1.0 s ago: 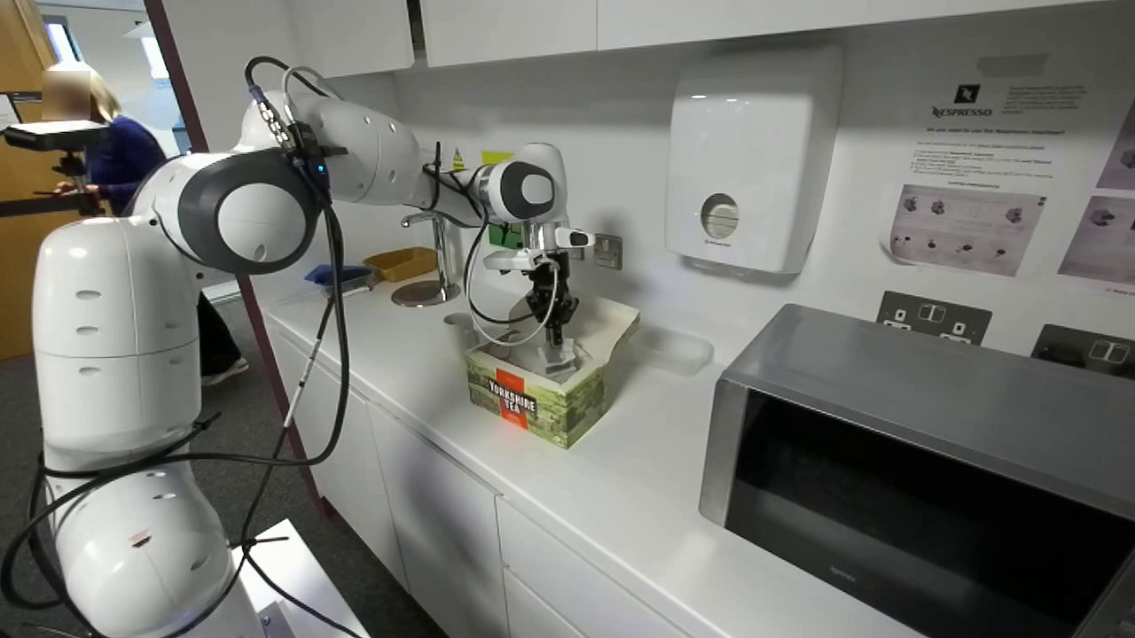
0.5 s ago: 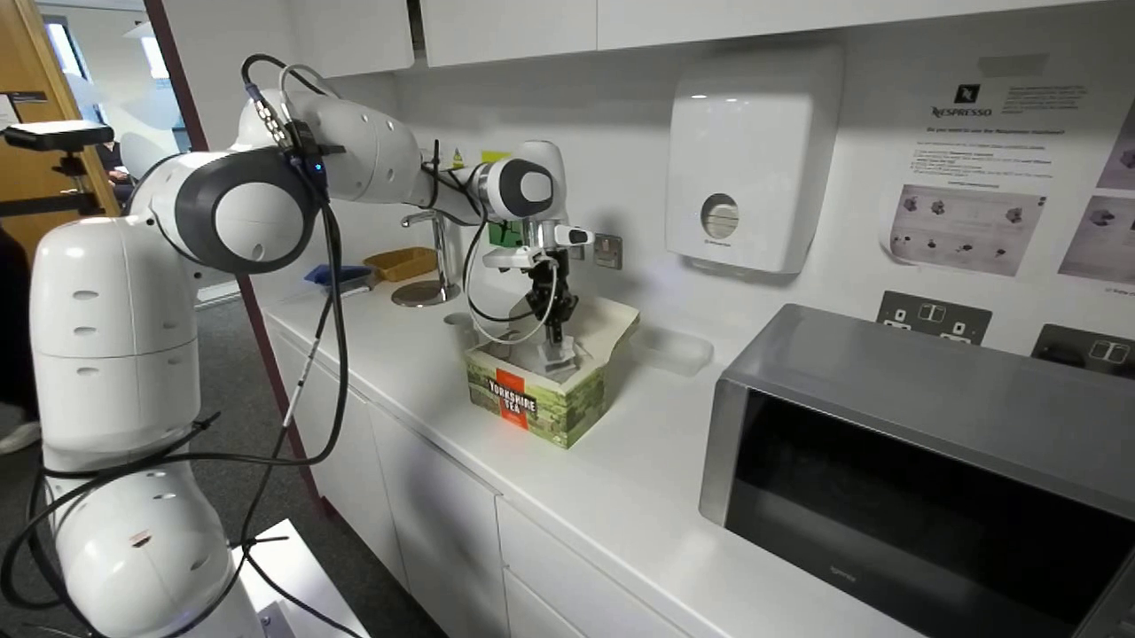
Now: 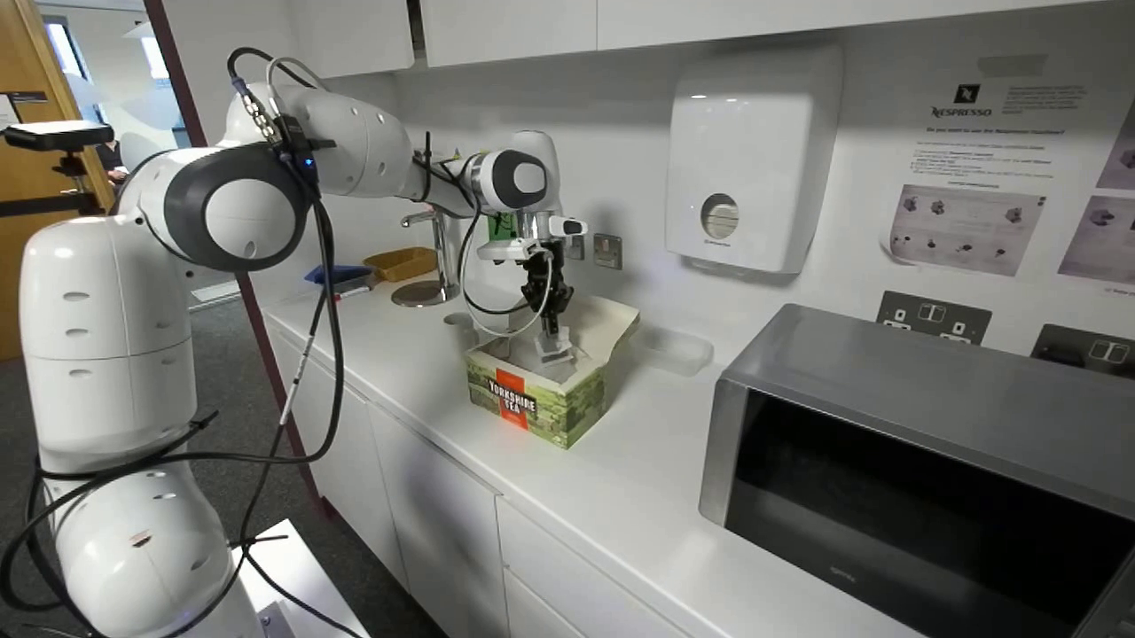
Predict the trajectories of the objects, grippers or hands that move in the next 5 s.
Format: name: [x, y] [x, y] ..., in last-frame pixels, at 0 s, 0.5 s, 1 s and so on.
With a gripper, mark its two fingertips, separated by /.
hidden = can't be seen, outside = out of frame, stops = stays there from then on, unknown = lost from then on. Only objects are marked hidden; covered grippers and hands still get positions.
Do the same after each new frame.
tea bag: [553, 344] [516, 327] [488, 311] [483, 309] [478, 309] [467, 307] [459, 310] [456, 314] stops
gripper: [553, 338]/[552, 337] [518, 317]/[517, 317] [483, 300]/[482, 300] [484, 303]/[482, 303] [481, 304]/[480, 305] [468, 299]/[466, 299] [459, 302]/[458, 302] [455, 309]/[453, 309] stops

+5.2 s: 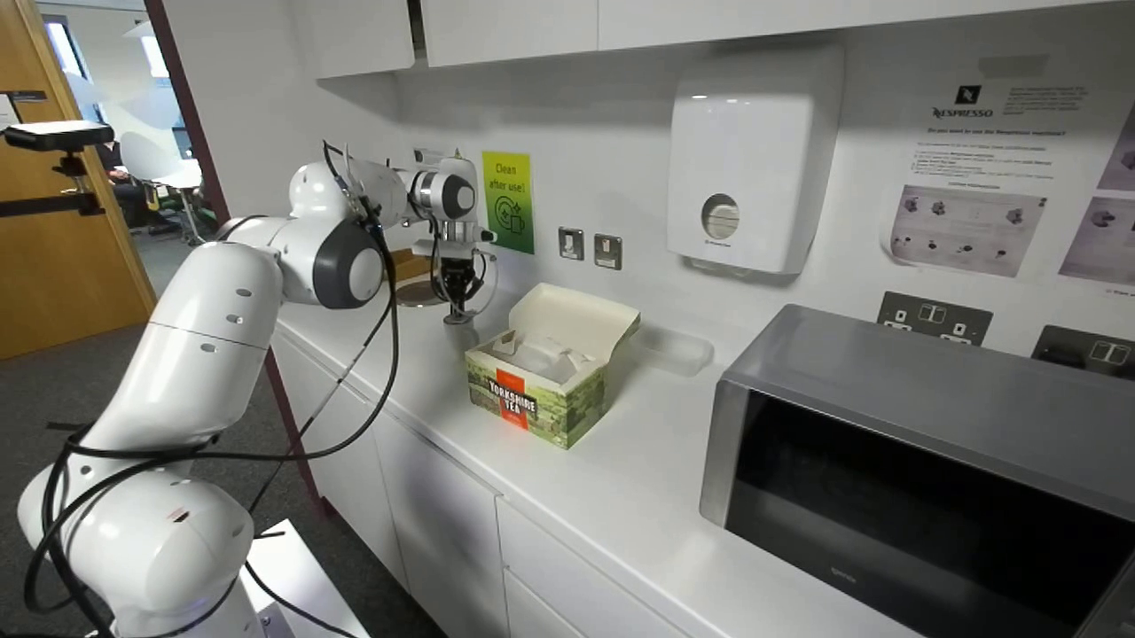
gripper: [458, 318]/[457, 318] [459, 319]/[458, 319] [459, 324]/[458, 324] [459, 327]/[457, 327] [464, 327]/[451, 326] [457, 327]/[456, 327] [459, 322]/[456, 321] [462, 316]/[454, 316] [462, 311]/[454, 312] [457, 274]/[455, 275] [477, 292]/[459, 294]

